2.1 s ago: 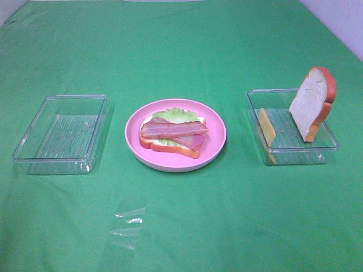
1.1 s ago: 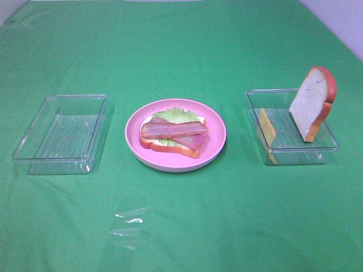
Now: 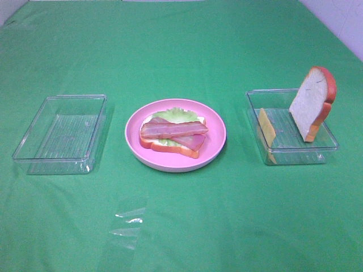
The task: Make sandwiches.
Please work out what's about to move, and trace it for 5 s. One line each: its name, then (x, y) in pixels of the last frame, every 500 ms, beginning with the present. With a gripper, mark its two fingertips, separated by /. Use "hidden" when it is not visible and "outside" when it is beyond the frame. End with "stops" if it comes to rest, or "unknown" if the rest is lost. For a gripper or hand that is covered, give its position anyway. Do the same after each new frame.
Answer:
black robot gripper: outside outside outside (355, 133)/(362, 136) (290, 116)/(328, 118) (249, 110)/(301, 112) (245, 125)/(293, 123) (249, 135)/(287, 131) (256, 135)/(277, 134) (257, 135)/(277, 134) (264, 135)/(272, 132)

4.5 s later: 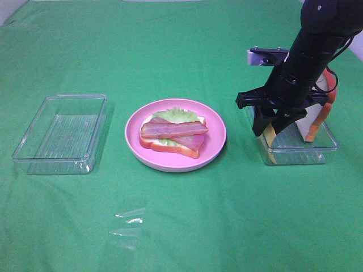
yellow cheese slice: (267, 135) (267, 135) (264, 115) (221, 87) (186, 81) (173, 96) (164, 118) (172, 125) (177, 131) stops
black robot gripper: (257, 135)/(277, 134) (263, 135)/(273, 132) (263, 115)/(269, 112) (221, 84)/(225, 84) (184, 76)/(188, 79) (172, 93)/(176, 95) (167, 117)/(171, 119) (174, 123)/(181, 125) (181, 106)/(221, 112) (210, 88)/(256, 88) (238, 71)/(290, 64)

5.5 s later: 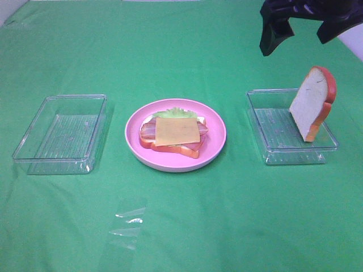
white bread slice: (313, 103) (313, 103) (313, 103) (313, 103) (313, 103) (309, 103) (311, 103) (316, 79) (284, 50) (227, 57) (186, 83)
black robot gripper: (265, 55)/(322, 42) (320, 46)/(360, 45) (300, 65)/(350, 69) (289, 87)/(337, 93) (290, 100)/(333, 103) (300, 101)/(325, 100) (310, 101)/(323, 98) (317, 78)/(329, 76) (287, 48)/(300, 53) (231, 54)/(244, 63) (189, 80)/(202, 88)

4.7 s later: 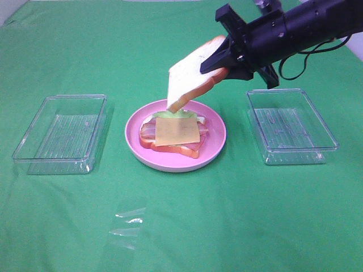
white bread slice: (199, 74) (176, 91) (163, 107) (167, 113) (170, 118) (174, 123) stops
black robot gripper: (201, 70)/(214, 79) (179, 88)/(193, 97) (166, 103)/(179, 113) (176, 101)/(197, 115) (185, 98)/(214, 116) (206, 95)/(243, 115) (273, 88)/(315, 99) (335, 95)/(362, 99) outside outside outside

